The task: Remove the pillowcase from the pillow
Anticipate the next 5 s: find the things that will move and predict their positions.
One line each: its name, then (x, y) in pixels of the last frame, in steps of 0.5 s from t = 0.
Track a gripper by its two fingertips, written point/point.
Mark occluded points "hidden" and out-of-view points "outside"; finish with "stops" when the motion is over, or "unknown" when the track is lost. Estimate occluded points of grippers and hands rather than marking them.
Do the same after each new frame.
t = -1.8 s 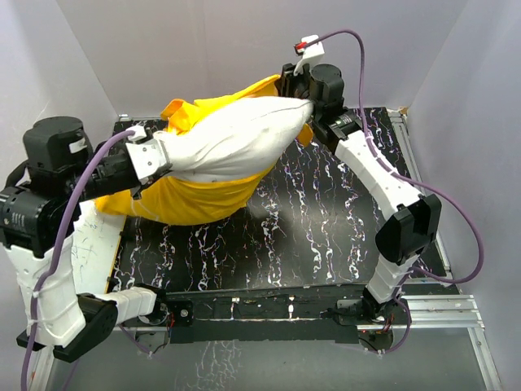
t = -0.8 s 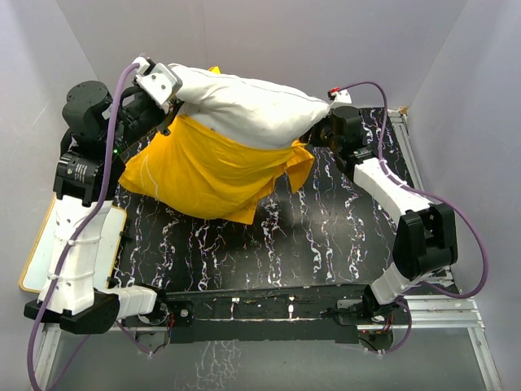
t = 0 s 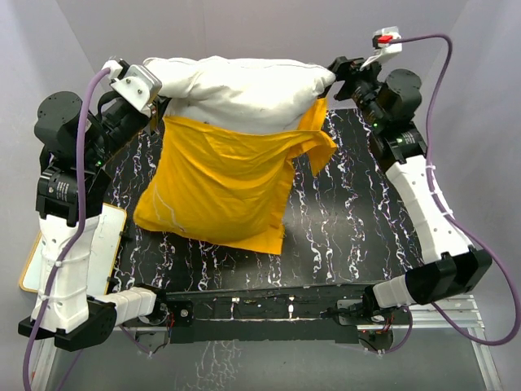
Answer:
white pillow: (234, 143) (257, 134) (243, 137) (246, 148) (239, 145) (227, 134) (223, 131) (222, 133) (224, 134) (226, 133) (228, 130)
yellow pillowcase: (226, 182) (263, 173) (253, 173) (250, 186) (238, 185) (223, 172) (217, 168) (216, 172) (216, 174) stops
robot's left gripper: (173, 84)/(175, 86) (183, 87)/(185, 89) (184, 89)/(187, 91) (192, 103)/(194, 105) (194, 88)/(196, 90) (176, 73)/(178, 75) (181, 80)/(183, 82) (190, 93)/(192, 95) (190, 96)/(193, 98) (193, 90)/(195, 92) (194, 90)/(196, 92)
robot's right gripper: (310, 68)/(339, 62) (327, 36)/(361, 32) (278, 41)/(306, 23) (219, 98)/(233, 61) (222, 109)/(241, 76) (248, 84)/(278, 52) (188, 138)/(204, 102) (186, 141)/(201, 105) (215, 139)/(228, 102) (193, 166)/(206, 129) (187, 162)/(196, 136)

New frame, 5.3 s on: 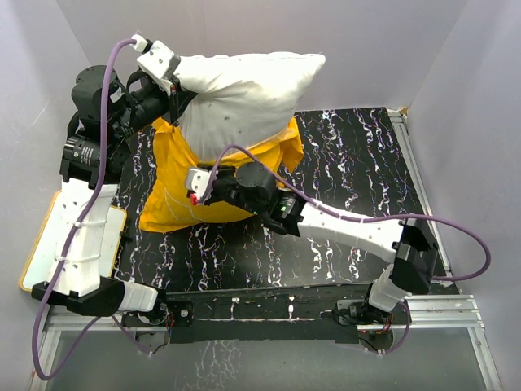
white pillow: (230, 129) (232, 126) (227, 122) (210, 138) (211, 141) (211, 144) (217, 149) (217, 154) (218, 159) (217, 163) (216, 167)
yellow pillowcase: (212, 181) (210, 189) (208, 185) (197, 203) (196, 204) (195, 207) (189, 211) (191, 211) (192, 211) (193, 211) (194, 206)
robot's left gripper: (195, 87)/(197, 89) (197, 75)/(199, 76) (195, 69)/(197, 71) (187, 84)/(189, 86) (192, 89)/(194, 91) (195, 89)/(197, 92) (200, 91)/(202, 93) (198, 92)/(200, 94) (210, 105)/(211, 107) (218, 118)/(219, 120) (212, 108)/(226, 128)
robot's right gripper: (193, 176)/(196, 168) (196, 211)/(196, 209) (204, 204)/(216, 182) (278, 131)/(291, 126) (268, 120)/(277, 124) (247, 124)/(256, 129) (254, 181)/(264, 186) (298, 108)/(320, 107) (280, 83)/(299, 50) (230, 123)/(234, 84) (219, 134)/(223, 123)

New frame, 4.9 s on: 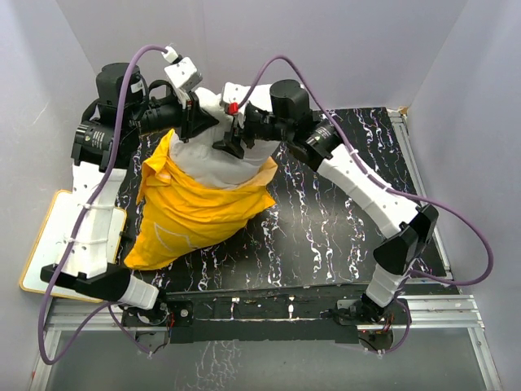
white pillow: (209, 169) (256, 153) (261, 151) (253, 161) (257, 167) (257, 168) (257, 168) (261, 162) (271, 152) (283, 144) (292, 130)
yellow pillowcase: (191, 211) (211, 171) (216, 173) (220, 190) (225, 200) (225, 200) (225, 200) (227, 197) (223, 185) (222, 170) (215, 159)
robot's left gripper: (218, 116)/(221, 120) (170, 120)/(198, 146) (140, 139)/(165, 155) (104, 121)/(126, 141) (138, 184)/(153, 206) (142, 190)/(157, 211) (153, 213)/(159, 231) (158, 210)/(159, 211) (144, 197)/(144, 198) (122, 195)/(123, 196) (112, 186)/(113, 187)
robot's right gripper: (213, 144)/(219, 120) (285, 123)/(287, 122) (285, 123)/(286, 120) (289, 111)/(291, 107) (289, 107)/(291, 103) (289, 111)/(290, 107) (289, 111)/(291, 107) (291, 106)/(293, 102) (308, 88)/(311, 87) (366, 82)/(370, 82) (395, 47)/(399, 48)

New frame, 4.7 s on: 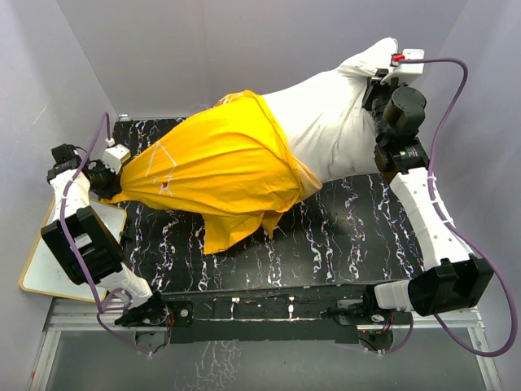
white pillow: (287, 139) (295, 124) (340, 130) (326, 149) (310, 152) (306, 152) (304, 149) (310, 146) (323, 139) (327, 134) (365, 144)
yellow pillowcase: (221, 166) (212, 153) (260, 165) (258, 155) (241, 147) (235, 145) (232, 144) (218, 149) (200, 140) (190, 132) (185, 144)
robot's left gripper: (119, 191)/(120, 192) (106, 178)/(107, 179) (100, 159)/(125, 172) (207, 174)/(218, 199) (221, 191)/(231, 215) (196, 177)/(214, 196) (203, 178)/(217, 189) (164, 186)/(165, 186) (110, 153)/(111, 153) (88, 135)/(89, 135) (71, 143)/(73, 144)
robot's right gripper: (375, 75)/(379, 75) (401, 45)/(405, 46) (417, 52)/(421, 53) (370, 121)/(373, 123) (359, 140)/(362, 141) (359, 138)/(362, 139) (342, 134)/(345, 134) (351, 107)/(354, 108) (404, 93)/(406, 95) (420, 89)/(423, 92) (419, 89)/(420, 92)

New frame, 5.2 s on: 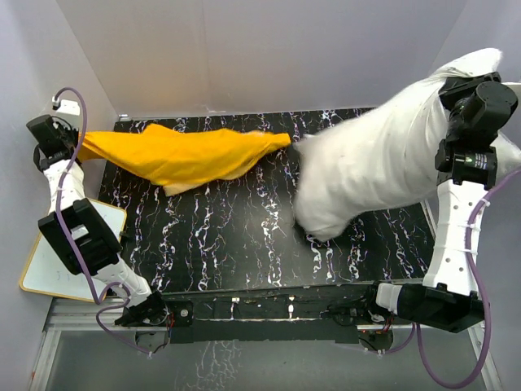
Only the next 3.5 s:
white pillow: (397, 154) (397, 124) (312, 130) (300, 149) (298, 165) (296, 176) (290, 174) (285, 173)
yellow pillowcase: (184, 155) (178, 148) (185, 163) (182, 168) (183, 167) (185, 166) (179, 165) (175, 164)
robot's left gripper: (63, 143)/(64, 144) (137, 78)/(139, 79) (172, 99)/(192, 108) (153, 126)/(182, 139) (126, 139)/(157, 141) (148, 199)/(174, 196) (156, 203)/(181, 202) (158, 200)/(184, 199)
robot's right gripper: (452, 77)/(454, 80) (420, 64)/(421, 67) (350, 61)/(352, 63) (343, 154)/(362, 172) (415, 156)/(433, 184) (384, 181)/(407, 201) (372, 181)/(397, 196) (352, 175)/(379, 180)

